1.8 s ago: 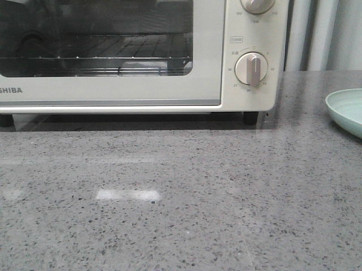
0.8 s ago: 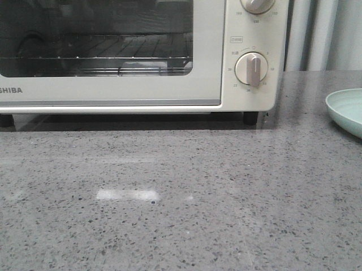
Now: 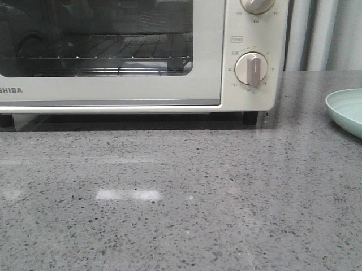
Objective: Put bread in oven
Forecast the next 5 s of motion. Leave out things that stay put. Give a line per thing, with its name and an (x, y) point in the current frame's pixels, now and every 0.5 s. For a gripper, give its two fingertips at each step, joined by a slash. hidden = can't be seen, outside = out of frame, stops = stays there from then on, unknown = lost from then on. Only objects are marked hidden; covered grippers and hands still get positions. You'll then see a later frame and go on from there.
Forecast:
oven door with glass window: (110, 52) (110, 52) (110, 52) (110, 52) (110, 52) (110, 52) (110, 52) (112, 52) (112, 85) (112, 141) (112, 152)

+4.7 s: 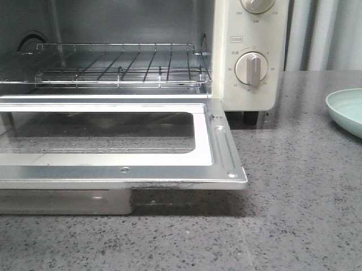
golden croissant bread: hidden hidden hidden hidden hidden hidden hidden (361, 28) (347, 17) (334, 6) (284, 10)

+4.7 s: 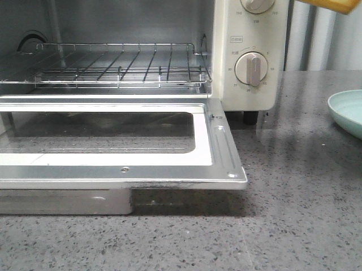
golden croissant bread: (328, 2) (255, 16) (181, 30) (123, 41) (128, 44) (132, 47) stops
black robot gripper: outside outside outside (126, 25)/(107, 21) (121, 13)/(96, 23) (116, 1)/(86, 26) (144, 0)/(119, 11) outside outside outside outside

